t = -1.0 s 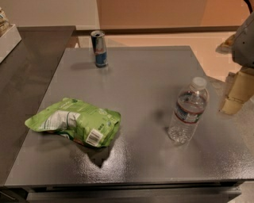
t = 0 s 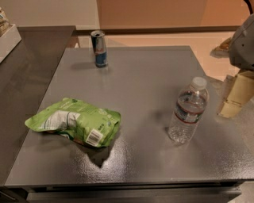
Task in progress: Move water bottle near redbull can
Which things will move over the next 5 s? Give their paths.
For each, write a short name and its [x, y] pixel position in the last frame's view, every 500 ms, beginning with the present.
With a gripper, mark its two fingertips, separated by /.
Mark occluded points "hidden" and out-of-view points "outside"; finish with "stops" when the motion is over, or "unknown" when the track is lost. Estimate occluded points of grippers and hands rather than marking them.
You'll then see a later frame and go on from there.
clear plastic water bottle: [188, 112] [188, 112] [188, 112] [187, 110] [182, 103] [165, 82] [148, 66] [135, 53] [129, 45] [123, 45] [119, 46]
robot gripper: [220, 118]/[212, 54] [213, 130]/[200, 65] [202, 131]/[189, 78] [189, 124]/[181, 88] [179, 111]/[179, 90] [158, 89]/[163, 69] [140, 71]/[146, 54] [126, 57]/[133, 43] [121, 48]/[128, 35] [114, 47]/[121, 36] [110, 47]/[117, 37]

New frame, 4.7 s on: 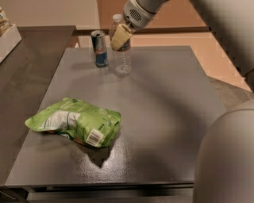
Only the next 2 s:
clear plastic water bottle: [121, 46] [118, 47] [114, 48] [112, 49] [112, 49]
robot gripper: [112, 46]/[119, 36] [109, 48]/[116, 38] [105, 49]/[114, 39] [102, 52]/[113, 39] [97, 57]/[115, 36]

